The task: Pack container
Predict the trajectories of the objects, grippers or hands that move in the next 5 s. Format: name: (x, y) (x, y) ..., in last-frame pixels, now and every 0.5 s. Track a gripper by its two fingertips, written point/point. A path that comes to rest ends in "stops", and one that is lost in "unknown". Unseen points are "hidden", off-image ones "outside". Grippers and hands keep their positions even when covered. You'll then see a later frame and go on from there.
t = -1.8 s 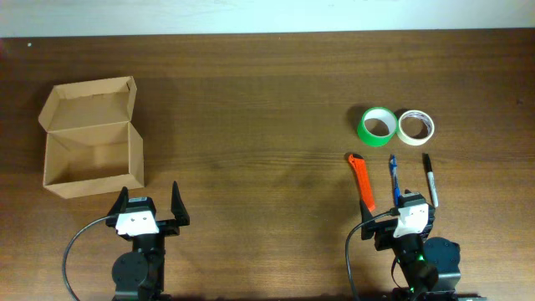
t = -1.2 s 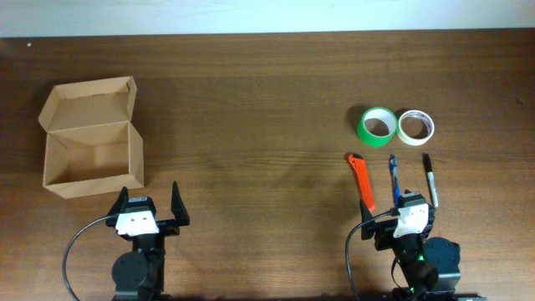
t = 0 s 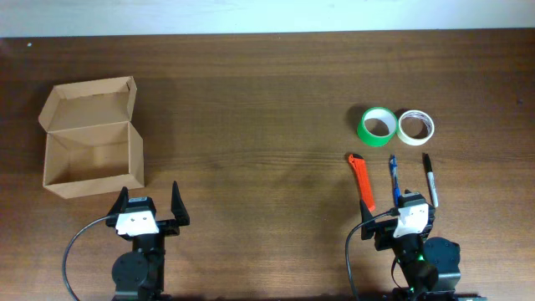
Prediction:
robot's left gripper: (128, 189)/(173, 183) (128, 189)/(173, 183) (128, 189)/(173, 183) (128, 189)/(173, 183) (128, 189)/(173, 183) (128, 189)/(173, 183) (128, 189)/(173, 183) (128, 189)/(173, 183) (128, 188)/(174, 183) (140, 186)/(184, 185) (135, 125)/(182, 127)
robot's right gripper: (363, 201)/(405, 192) (363, 201)/(405, 192) (363, 201)/(405, 192) (363, 201)/(405, 192) (363, 201)/(405, 192) (363, 201)/(405, 192) (363, 201)/(405, 192) (363, 201)/(405, 192) (363, 201)/(405, 192) (361, 204)/(401, 197) (371, 176)/(415, 172)

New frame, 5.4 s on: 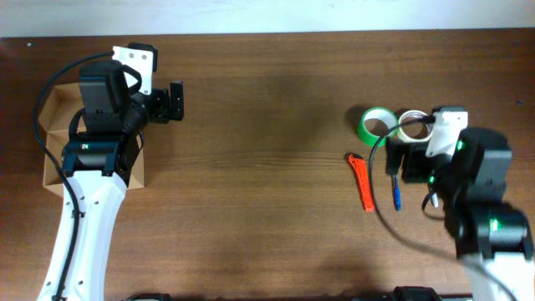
open cardboard box: (92, 138) (92, 138) (92, 138) (92, 138) (91, 139) (118, 117) (198, 91) (282, 118) (285, 112) (287, 109) (290, 110)
robot's left gripper: (132, 81)/(179, 86) (123, 91)/(169, 94) (127, 135)/(158, 134) (114, 154)/(139, 148) (133, 164)/(137, 163) (155, 154)/(155, 154) (217, 115)/(217, 115) (292, 166)/(292, 166) (302, 155)/(302, 155) (313, 140)/(313, 140) (316, 150)/(316, 150)
robot's right gripper: (387, 140)/(434, 138) (430, 135)/(471, 149) (430, 135)/(470, 150) (428, 138)/(469, 153) (426, 140)/(466, 155) (425, 142)/(465, 157) (425, 144)/(465, 159) (422, 149)/(462, 165) (420, 152)/(459, 168) stops

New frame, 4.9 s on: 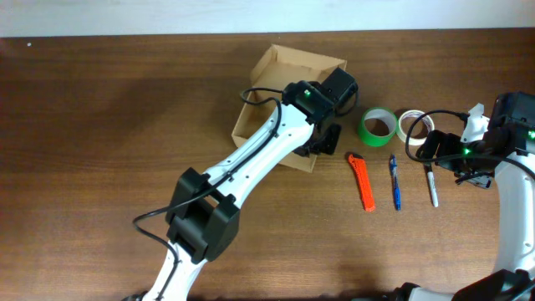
open cardboard box: (289, 109) (295, 116) stops
robot's left gripper: (316, 147)/(316, 147) (320, 158)/(324, 159) (311, 139)/(336, 150) (251, 74)/(285, 83) (125, 58)/(167, 57) (57, 72)/(108, 62) stops
robot's right gripper: (418, 153)/(457, 170) (418, 153)/(457, 170) (418, 153)/(457, 169) (413, 149)/(442, 163) (455, 106)/(488, 119) (404, 110)/(433, 117) (396, 113)/(421, 119) (381, 125)/(403, 130) (383, 124)/(401, 128) (384, 127)/(399, 130) (392, 133)/(392, 133)

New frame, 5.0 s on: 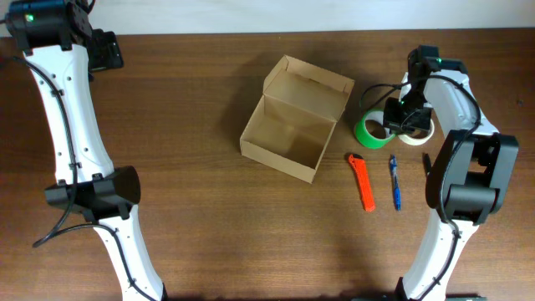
green tape roll: (374, 128) (374, 110) (333, 74) (302, 100) (281, 119) (274, 130) (270, 137) stops
robot's right gripper: (392, 133)/(392, 133) (406, 104)/(407, 104) (347, 70)/(348, 69) (302, 93)/(302, 93) (297, 107)/(297, 107) (285, 124)/(285, 124) (279, 132)/(287, 127) (276, 120)/(288, 113) (361, 55)/(382, 48) (470, 107)/(492, 114) (439, 119)/(457, 125)

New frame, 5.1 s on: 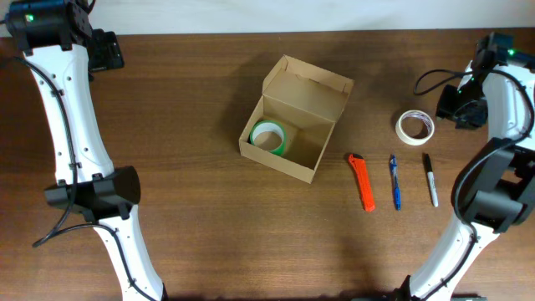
white tape roll: (415, 127) (415, 127) (418, 128) (418, 99) (378, 56) (287, 101) (280, 114) (275, 124) stops
robot's right gripper: (437, 119)/(455, 126) (426, 132)/(441, 138) (430, 136)/(430, 136) (435, 120)/(435, 120) (372, 53)/(372, 53) (291, 98)/(292, 98) (290, 112)/(290, 112) (289, 118)/(289, 118) (282, 121)/(289, 117) (279, 105)/(291, 99) (355, 50)/(375, 43)

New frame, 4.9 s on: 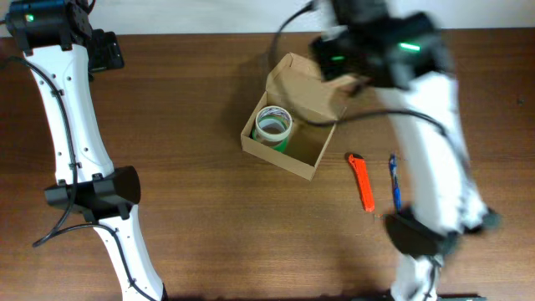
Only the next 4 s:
orange utility knife: (362, 181) (362, 181) (362, 181) (362, 181) (362, 180) (372, 123) (328, 112) (294, 127) (282, 138)
robot's right gripper: (330, 52)/(349, 45) (396, 132)/(419, 131) (363, 165)/(382, 164) (351, 181)/(370, 179) (358, 178)/(364, 177) (371, 116)/(379, 115) (301, 119)/(306, 115) (282, 129)/(284, 125) (277, 136)/(279, 132)

